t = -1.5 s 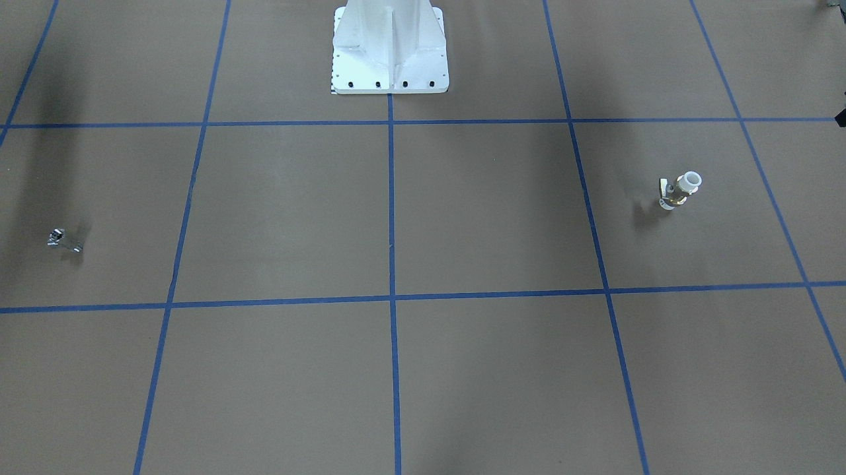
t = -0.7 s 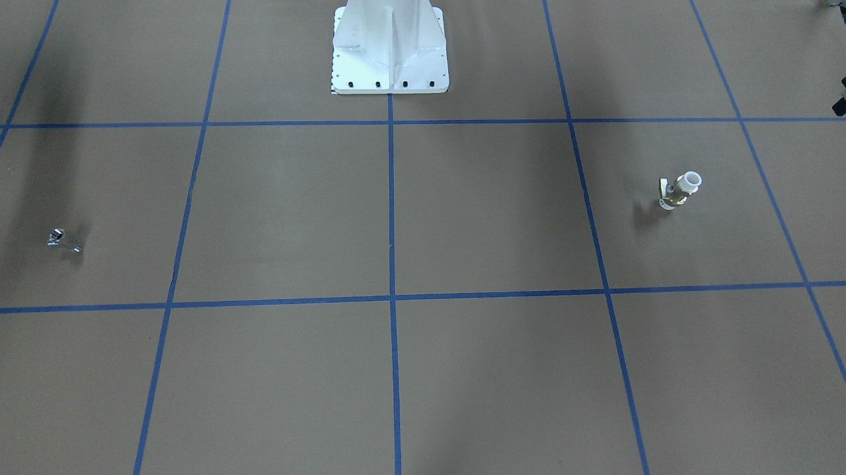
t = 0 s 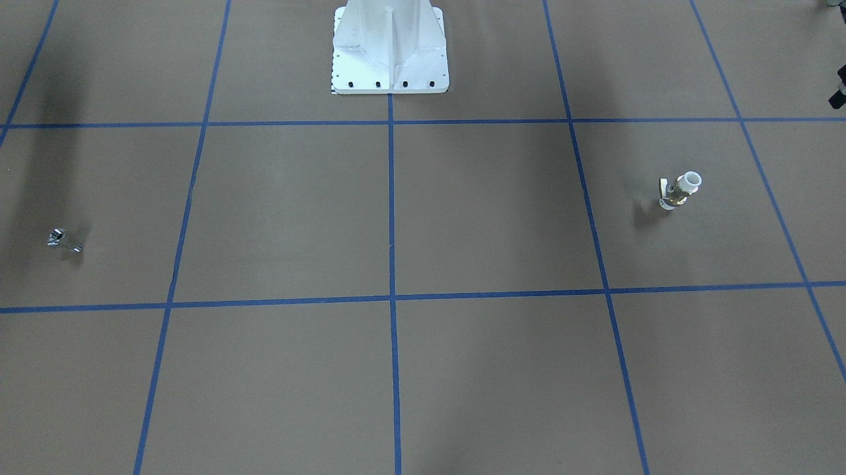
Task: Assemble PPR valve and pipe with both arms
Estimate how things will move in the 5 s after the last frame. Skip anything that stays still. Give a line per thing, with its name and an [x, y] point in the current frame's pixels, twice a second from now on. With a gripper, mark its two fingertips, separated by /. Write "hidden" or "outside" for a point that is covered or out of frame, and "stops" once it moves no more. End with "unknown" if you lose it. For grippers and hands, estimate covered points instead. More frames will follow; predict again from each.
white PPR valve: [679, 191] [679, 191] [679, 191] [679, 191] [679, 191] [679, 191] [679, 191] [679, 191] [679, 191] [670, 192] [631, 195]
robot's left gripper: outside/[835, 106] outside/[829, 106] [818, 133]/[770, 123] [742, 161]/[694, 156] [713, 173]/[668, 169] [712, 181]/[668, 178] [705, 187]/[669, 183] [700, 185]/[671, 182] [702, 183]/[674, 180] [700, 183]/[676, 181] [694, 184]/[677, 182]

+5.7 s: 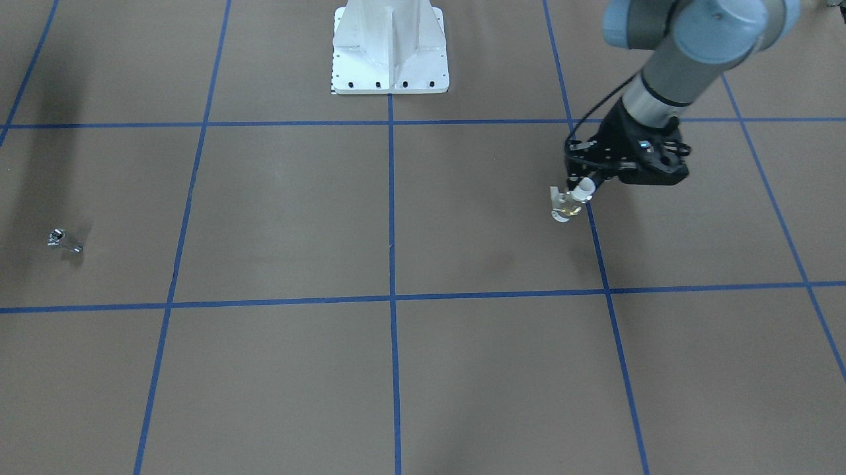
white PPR valve: [572, 199] [458, 223] [408, 258] [397, 265] [393, 264] stops
robot's left gripper: [591, 189]/[572, 188] [473, 206]/[452, 207] [420, 250]/[399, 251] [403, 258]/[383, 259] [401, 256]/[381, 257] [400, 254]/[380, 255] [401, 255]/[382, 256] [403, 255]/[382, 256] [416, 249]/[365, 251] [460, 231]/[408, 230] [507, 218]/[456, 214]
robot's right gripper: outside outside outside outside outside outside outside outside outside outside [24, 193]/outside

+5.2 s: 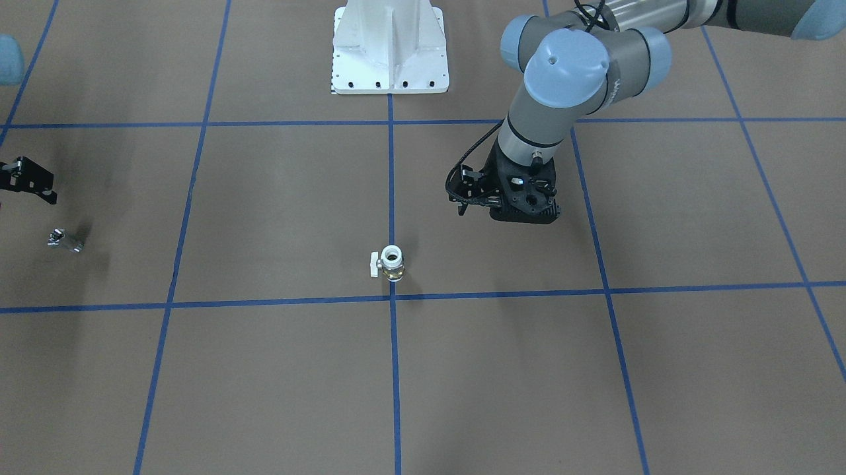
small chrome pipe fitting: [63, 240] [63, 240] [63, 240] [63, 240] [63, 240] [95, 246] [145, 256] [196, 265] [312, 262] [389, 254] [390, 250]
robot's left gripper: [514, 216]/[463, 212] [519, 214]/[469, 209] [520, 214]/[470, 209] [520, 213]/[470, 209] [520, 214]/[470, 209] [520, 214]/[470, 209] [521, 214]/[471, 209] [566, 216]/[516, 209] [617, 221]/[566, 213] [627, 223]/[576, 215] [627, 223]/[577, 215]
robot's right gripper: [45, 205]/outside [72, 227]/[22, 236] [75, 233]/[26, 241] [73, 236]/[31, 243] [74, 240]/[38, 246] [65, 243]/[49, 246] [85, 249]/[69, 252] [183, 273]/[166, 273] [341, 272]/[325, 269] [393, 256]/[378, 252] [395, 251]/[380, 248]

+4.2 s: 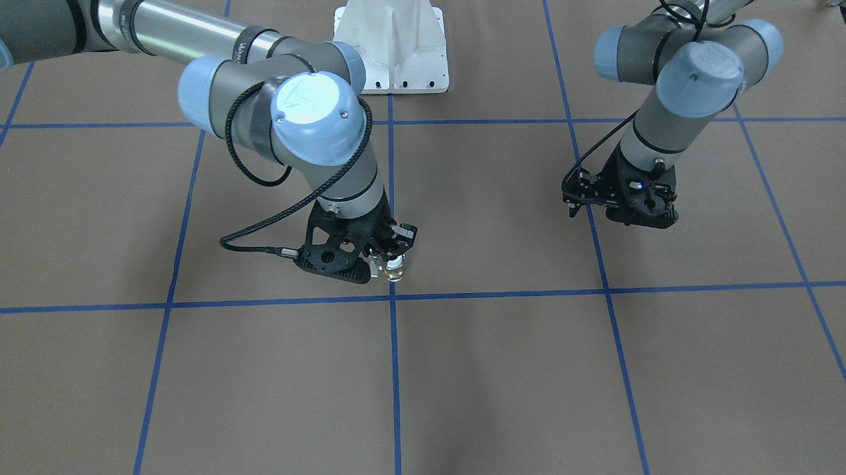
robot's right gripper: [384, 263]/[368, 259] [394, 254]/[379, 250] [397, 249]/[382, 246] [397, 249]/[381, 246] [396, 251]/[380, 248] stops

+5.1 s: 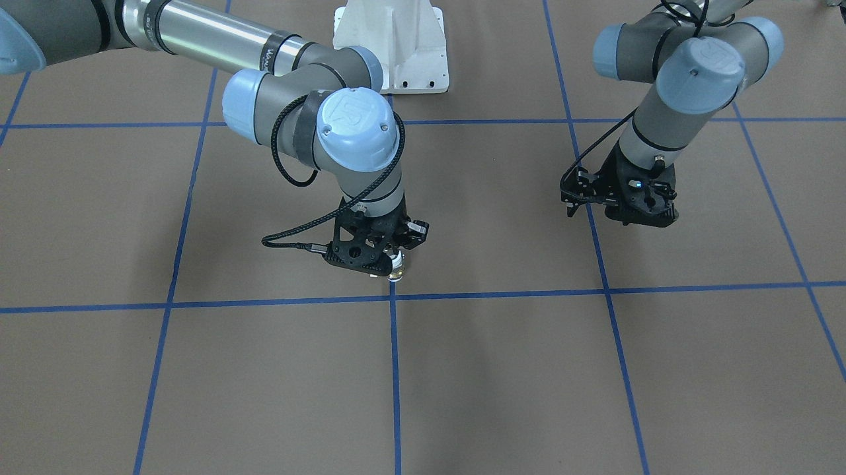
robot's left gripper: [623, 222]/[572, 214] [623, 221]/[572, 213] [623, 221]/[572, 213] [623, 221]/[572, 212] [621, 214]/[571, 204] [678, 197]/[626, 185] [807, 173]/[752, 157] outside/[826, 149] outside/[839, 147] stops
robot's right gripper: [395, 256]/[380, 253] [396, 256]/[381, 253] [403, 257]/[374, 251] [415, 255]/[364, 246] [367, 236]/[314, 230] [186, 229]/[129, 230] outside outside outside outside outside

